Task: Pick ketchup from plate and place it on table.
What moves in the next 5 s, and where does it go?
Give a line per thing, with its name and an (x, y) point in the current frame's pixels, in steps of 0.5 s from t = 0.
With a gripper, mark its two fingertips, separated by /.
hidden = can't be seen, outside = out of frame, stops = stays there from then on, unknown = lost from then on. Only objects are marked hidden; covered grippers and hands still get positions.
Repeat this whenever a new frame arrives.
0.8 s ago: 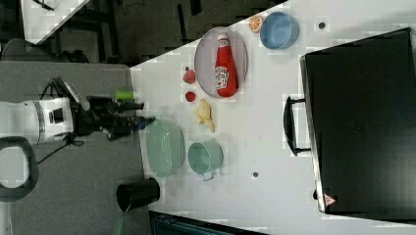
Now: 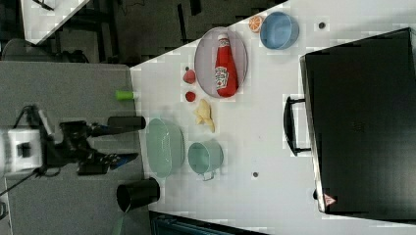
red ketchup bottle: (226, 68) (226, 68) (226, 68) (226, 68) (226, 68) (225, 67) (223, 64) (201, 65) (178, 66) (189, 81) (218, 102)
robot gripper: (127, 129)/(138, 155) (155, 112)/(165, 130) (182, 95)/(191, 105) (210, 78)/(217, 80) (220, 77)/(229, 78) (226, 76)/(237, 76) (227, 75)/(236, 74) (207, 78)/(215, 77) (186, 81)/(193, 81) (195, 96)/(202, 96) (218, 117)/(226, 118)

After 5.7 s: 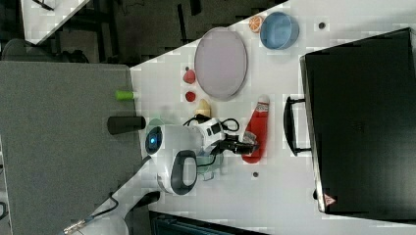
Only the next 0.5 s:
robot gripper: (250, 145)/(259, 147) (205, 122)/(223, 132)

